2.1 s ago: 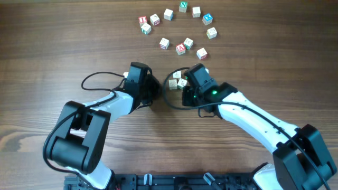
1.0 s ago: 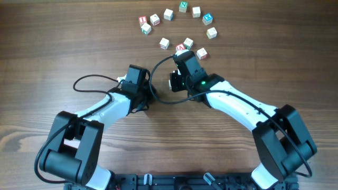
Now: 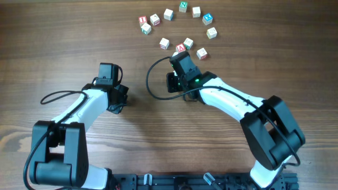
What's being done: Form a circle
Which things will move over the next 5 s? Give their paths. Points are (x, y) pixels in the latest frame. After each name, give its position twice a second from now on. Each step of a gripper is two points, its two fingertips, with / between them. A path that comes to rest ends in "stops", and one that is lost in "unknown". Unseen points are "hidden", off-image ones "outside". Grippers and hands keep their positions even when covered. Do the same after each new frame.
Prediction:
robot's left gripper: (122, 101)/(122, 101) (121, 101)/(121, 101) (121, 101)/(121, 101) (120, 101)/(120, 101) (120, 101)/(120, 101) (120, 101)/(120, 101) (120, 102)/(120, 102) (147, 102)/(147, 102) (162, 90)/(162, 90) (164, 90)/(164, 90) (167, 90)/(167, 90)
robot's right gripper: (169, 80)/(176, 79) (169, 80)/(176, 79) (169, 81)/(178, 80) (169, 81)/(178, 80) (168, 81)/(177, 80) (166, 82)/(174, 80) (188, 73)/(189, 73) (204, 80)/(204, 80) (199, 85)/(199, 85) (195, 85)/(195, 85) (195, 85)/(195, 85)

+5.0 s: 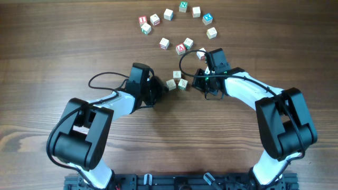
robot's left gripper: (167, 90)/(167, 90) (167, 88)/(167, 88) (165, 87)/(165, 87) (166, 86)/(166, 86) (167, 88)/(167, 88) (167, 88)/(167, 88) (167, 88)/(167, 88) (148, 90)/(148, 90) (143, 89)/(143, 89) stops
robot's right gripper: (195, 85)/(195, 85) (195, 85)/(195, 85) (190, 87)/(190, 87) (188, 88)/(188, 88) (187, 91)/(187, 91) (186, 91)/(186, 91) (185, 100)/(185, 100) (178, 96)/(178, 96) (177, 91)/(177, 91) stops

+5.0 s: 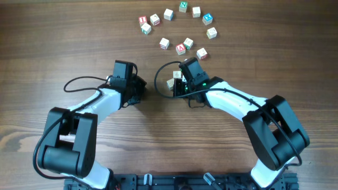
robot's left gripper: (143, 89)/(143, 89) (144, 89)/(144, 89) (144, 89)/(144, 88) (143, 89)/(144, 89) (143, 89)/(144, 89) (143, 89)/(144, 88) (144, 89)/(144, 89) (157, 93)/(157, 93) (162, 90)/(162, 90) (163, 89)/(163, 88) (164, 87)/(164, 87)
robot's right gripper: (177, 89)/(177, 89) (191, 88)/(191, 88) (192, 90)/(192, 90) (189, 87)/(189, 87) (188, 86)/(188, 86) (187, 86)/(187, 86) (194, 96)/(194, 96) (208, 93)/(208, 93) stops

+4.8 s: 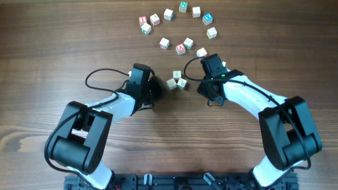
robot's left gripper: (164, 88)/(164, 88) (164, 85)/(164, 85) (164, 83)/(164, 83) (165, 83)/(165, 83) (165, 82)/(165, 82) (165, 81)/(165, 81) (156, 91)/(156, 91) (131, 78)/(133, 76) (110, 90)/(117, 83) (84, 122)/(103, 102) (82, 125)/(102, 105)
robot's right gripper: (208, 93)/(208, 93) (208, 93)/(208, 93) (208, 92)/(208, 93) (208, 92)/(208, 93) (208, 92)/(208, 93) (208, 92)/(208, 93) (214, 89)/(214, 89) (245, 63)/(245, 63) (245, 65)/(255, 66) (243, 87)/(266, 87) (244, 91)/(265, 94)

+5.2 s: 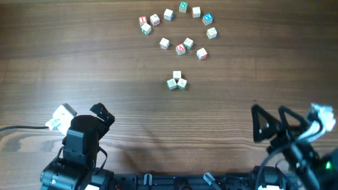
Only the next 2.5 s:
robot's left gripper: (82, 125)/(102, 105) (82, 126)/(102, 105) (82, 126)/(102, 105) (80, 129)/(101, 108) (91, 110)/(114, 103) (89, 102)/(116, 98)
robot's right gripper: (254, 106)/(279, 108) (264, 93)/(290, 88) (252, 94)/(273, 98) stops

